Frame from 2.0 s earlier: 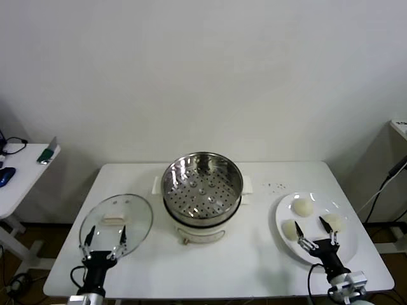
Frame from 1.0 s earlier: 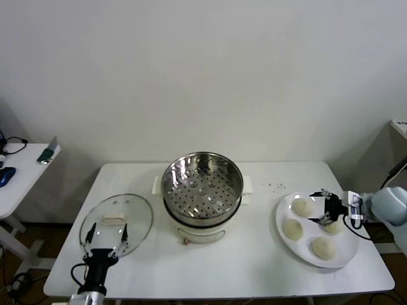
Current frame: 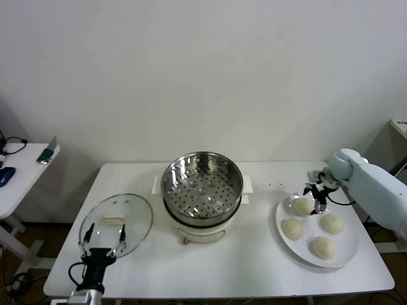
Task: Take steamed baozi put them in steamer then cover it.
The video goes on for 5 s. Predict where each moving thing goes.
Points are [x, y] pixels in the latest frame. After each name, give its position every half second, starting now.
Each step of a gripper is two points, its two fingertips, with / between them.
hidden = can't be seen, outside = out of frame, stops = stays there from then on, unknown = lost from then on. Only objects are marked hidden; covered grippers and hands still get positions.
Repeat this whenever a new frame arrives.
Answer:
white baozi: [303, 207] [302, 206] [300, 200] [294, 173] [250, 150] [213, 157] [200, 171] [199, 174] stops
robot's left gripper: [93, 223]/[123, 223] [92, 225]/[122, 225] [92, 226]/[121, 227] [91, 228]/[121, 228] [91, 232]/[121, 232] [87, 235]/[117, 236] [87, 239]/[117, 240] [86, 241]/[116, 242] [86, 240]/[116, 241] [90, 233]/[120, 235] [94, 234]/[124, 237]
robot's right gripper: [304, 196]/[311, 216] [301, 199]/[309, 218] [301, 198]/[308, 214] [285, 161]/[297, 175] [236, 143]/[255, 151] [199, 159]/[218, 160] [192, 173]/[210, 172] [190, 173]/[213, 172] [204, 152]/[228, 157] [267, 163]/[282, 184] [297, 210]/[307, 234]

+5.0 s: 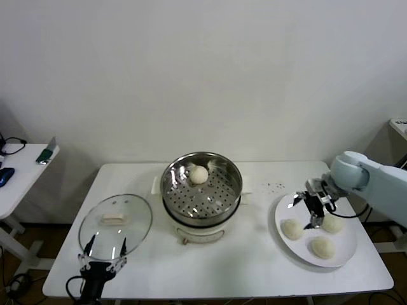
white baozi: [293, 229] [293, 229] [292, 229] [291, 218] [272, 174] [223, 151] [195, 176] [182, 191] [181, 194] stops
robot's left gripper: [94, 234]/[124, 237] [92, 237]/[122, 239] [93, 236]/[123, 238] [94, 236]/[124, 238] [99, 236]/[128, 238] [99, 236]/[129, 238] [100, 233]/[130, 236] [100, 234]/[130, 236] [101, 233]/[130, 236] [99, 237]/[129, 240] [98, 242]/[128, 245]
robot's right gripper: [297, 210]/[307, 234] [296, 217]/[303, 240] [290, 220]/[296, 241] [292, 214]/[297, 233] [269, 157]/[273, 176] [215, 143]/[217, 162] [187, 173]/[189, 192] [183, 183]/[187, 204] [195, 174]/[201, 195] [259, 177]/[268, 199] [309, 219]/[319, 244]

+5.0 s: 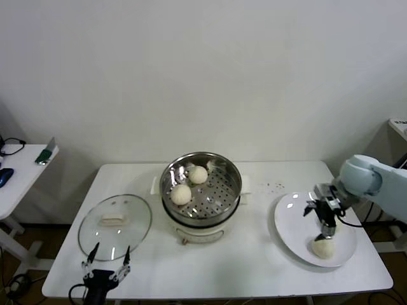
white baozi: [323, 247] [323, 247] [323, 247] [321, 243] [307, 203] [259, 185] [226, 178] [218, 189] [209, 200] [204, 207] [204, 207]
robot's left gripper: [98, 242]/[128, 245] [95, 245]/[125, 248] [94, 248]/[124, 249] [92, 247]/[122, 249] [92, 249]/[122, 249] [95, 247]/[125, 248] [94, 246]/[124, 248] [92, 250]/[122, 252] [91, 251]/[121, 252] [93, 248]/[122, 250] [95, 248]/[124, 250]
robot's right gripper: [309, 219]/[319, 244] [326, 235]/[338, 260] [320, 237]/[332, 261] [318, 236]/[328, 255] [300, 198]/[316, 213] [249, 166]/[271, 173] [208, 186]/[229, 185] [197, 208]/[218, 205] [196, 204]/[221, 201] [221, 167]/[244, 178] [289, 172]/[301, 193]

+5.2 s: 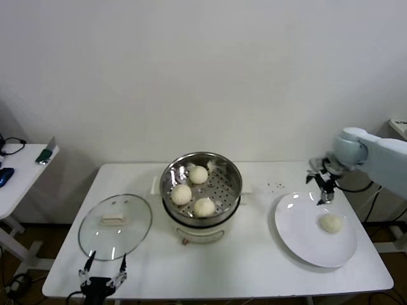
white baozi: [331, 223] [331, 223] [331, 223] [329, 221] [291, 202] [253, 182] [216, 163] [217, 182] [219, 189] stops
robot's left gripper: [95, 250]/[124, 252] [94, 255]/[124, 257] [93, 258]/[122, 260] [92, 259]/[122, 260] [96, 255]/[126, 257] [101, 253]/[130, 256] [102, 251]/[131, 254] [100, 252]/[130, 255] [100, 254]/[129, 256] [97, 255]/[127, 257] [96, 250]/[126, 253]
robot's right gripper: [309, 185]/[319, 206] [329, 206]/[337, 228] [332, 214]/[339, 235] [330, 215]/[336, 233] [315, 184]/[320, 201] [264, 143]/[268, 159] [219, 155]/[223, 172] [220, 174]/[224, 191] [223, 176]/[228, 196] [222, 165]/[227, 186] [226, 149]/[227, 173]

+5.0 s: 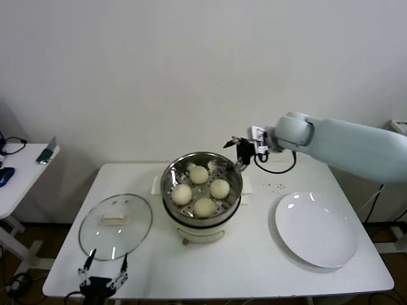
glass lid with white handle: [116, 226] [116, 226] [116, 226] [116, 226] [116, 226] [116, 226] [114, 225] [113, 224] [104, 218] [96, 204] [132, 188]
robot's left gripper: [96, 250]/[126, 253] [92, 242]/[123, 245] [88, 227]/[118, 235] [105, 215]/[115, 232] [116, 207]/[117, 223] [115, 201]/[114, 216] [114, 194]/[115, 209] [114, 202]/[115, 208] [108, 199]/[109, 201] [91, 186]/[92, 188] [121, 164]/[121, 166]
robot's right gripper: [226, 149]/[227, 173] [239, 141]/[228, 163] [264, 155]/[246, 170] [292, 186]/[270, 195] [307, 203]/[285, 209] [309, 210]/[286, 216] [308, 214]/[285, 221] [307, 214]/[284, 220] [308, 211]/[285, 218] [306, 206]/[284, 214] [304, 197]/[282, 204]

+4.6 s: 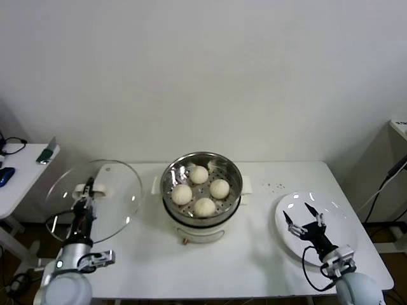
glass lid with white handle: [94, 201] [142, 184] [175, 183] [202, 182] stops
robot's left gripper: [90, 182]/[91, 183] [133, 161]/[134, 163] [182, 158]/[183, 159] [201, 157]/[202, 159] [205, 161]/[205, 162] [201, 160]/[201, 162] [202, 161]/[202, 163] [201, 162]/[202, 165] [195, 157]/[198, 172] [156, 155]/[172, 174] [105, 183]/[132, 192]
robot's right gripper: [306, 205]/[284, 212] [304, 196]/[282, 203] [306, 196]/[284, 202] [309, 196]/[287, 203] [310, 197]/[288, 203] [310, 197]/[287, 204] [310, 197]/[287, 204] [309, 198]/[286, 205] [312, 201]/[289, 207] [311, 201]/[289, 207] [308, 197]/[286, 203]

